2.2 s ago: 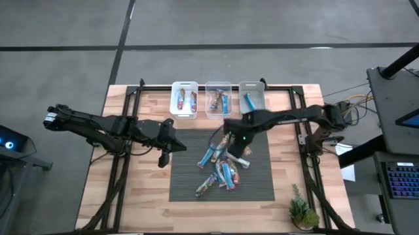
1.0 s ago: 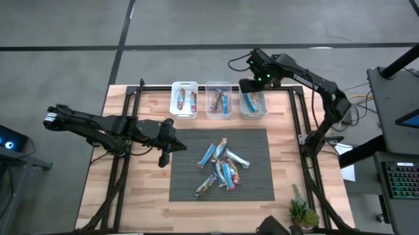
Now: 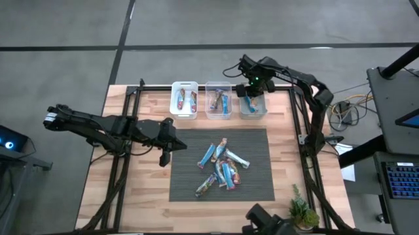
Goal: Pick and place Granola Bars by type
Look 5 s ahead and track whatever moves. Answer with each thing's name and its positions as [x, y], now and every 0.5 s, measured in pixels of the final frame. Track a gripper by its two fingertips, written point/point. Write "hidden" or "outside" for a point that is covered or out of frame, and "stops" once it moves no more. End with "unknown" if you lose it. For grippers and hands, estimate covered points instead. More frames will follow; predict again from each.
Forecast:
tan granola bar: [253, 100] [249, 102] [246, 103] [245, 103] hidden [245, 103] stops
robot's left gripper: [186, 147]/[186, 147] [186, 147]/[186, 147] [186, 147]/[186, 147] [186, 147]/[186, 147] [187, 144]/[187, 144] [187, 144]/[187, 144] [187, 144]/[187, 144] [190, 142]/[190, 142] [190, 138]/[190, 138] [189, 133]/[190, 136] [192, 137]/[197, 144]
robot's right gripper: [250, 98]/[252, 98] [246, 101]/[248, 100] [243, 100]/[248, 99] [239, 100]/[242, 99] [225, 121]/[225, 121] [223, 157]/[223, 157] [241, 150]/[241, 150] [254, 142]/[254, 142] stops

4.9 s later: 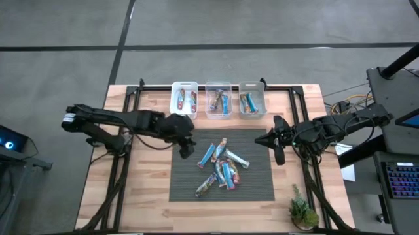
blue granola bar: [207, 155] [207, 155] [207, 155] [207, 155] [207, 155] [207, 155] [207, 155] [206, 155] [204, 148] [200, 138] [194, 119]
robot's left gripper: [192, 135]/[195, 142] [198, 140]/[204, 146] [201, 147]/[207, 153] [205, 150]/[211, 155] [204, 151]/[210, 157] [204, 151]/[210, 157] [205, 151]/[210, 156] [206, 153]/[209, 156] [203, 152]/[204, 154] [202, 134]/[204, 136] [190, 98]/[193, 99]

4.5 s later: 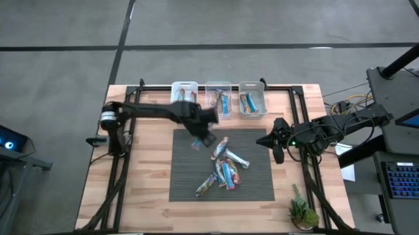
blue granola bar: [200, 138] [194, 119] [188, 101] [187, 97] [188, 100] hidden [188, 100] stops
robot's left gripper: [202, 134]/[204, 136] [190, 98]/[193, 99] [182, 87]/[184, 88] [183, 92]/[187, 92] [182, 98]/[186, 99] [191, 108]/[191, 108] [196, 127]/[196, 127] [194, 155]/[194, 155] [188, 156]/[188, 156] [179, 143]/[179, 143] [166, 129]/[166, 129]
robot's right gripper: [256, 142]/[257, 142] [256, 141]/[256, 141] [256, 141]/[256, 141] [256, 141]/[256, 141] [257, 141]/[257, 141] [257, 141]/[257, 141] [257, 141]/[257, 141] [257, 141]/[257, 141] [252, 143]/[252, 143] [249, 143]/[249, 143] [247, 139]/[247, 139]

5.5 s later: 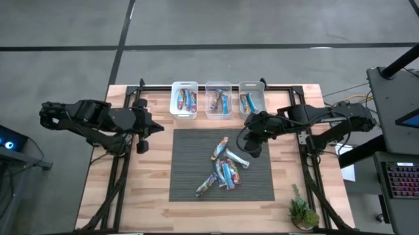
silver-backed granola bar: [237, 159] [237, 159] [237, 159] [237, 159] [237, 159] [238, 158] [238, 158] [239, 145] [249, 107] [257, 93] [258, 97]
robot's right gripper: [244, 138]/[244, 138] [244, 146]/[246, 142] [238, 157]/[242, 150] [235, 164]/[238, 157] [236, 166]/[240, 159] [237, 164]/[239, 159] [238, 162]/[239, 161] [239, 150]/[240, 150] [246, 116]/[247, 115] [254, 98]/[255, 98] [255, 98]/[255, 98]

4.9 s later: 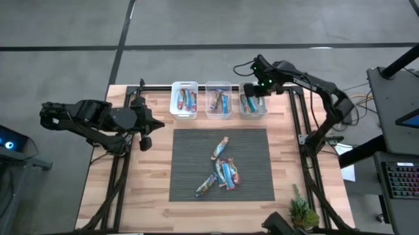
silver-backed granola bar: [258, 96] [256, 101] [256, 102] stops
robot's left gripper: [164, 124]/[164, 124] [164, 124]/[164, 124] [164, 124]/[164, 124] [164, 121]/[164, 122] [166, 121]/[166, 121] [168, 122]/[168, 122] [175, 121]/[175, 121] [181, 120]/[181, 120] [186, 120]/[188, 126] [198, 145]/[199, 154] [202, 163]/[200, 173]
robot's right gripper: [256, 97]/[257, 97] [253, 98]/[256, 98] [251, 98]/[256, 97] [239, 106]/[242, 105] [230, 123]/[230, 123] [232, 136]/[232, 136] [248, 133]/[248, 133] [258, 131]/[258, 131] stops

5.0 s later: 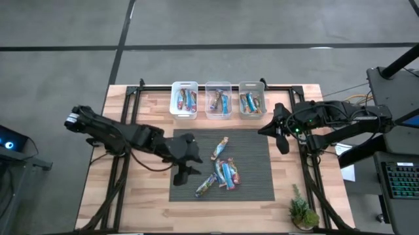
robot's left gripper: [202, 163]/[200, 173] [197, 176]/[197, 186] [195, 183]/[195, 192] [194, 185]/[197, 193] [205, 181]/[210, 187] [205, 176]/[211, 181] [204, 180]/[210, 185] [204, 181]/[209, 187] [205, 183]/[208, 186] [205, 180]/[208, 183] [212, 151]/[215, 155]
robot's right gripper: [258, 132]/[258, 132] [258, 132]/[258, 132] [258, 129]/[258, 129] [258, 123]/[258, 123] [258, 125]/[258, 125] stops

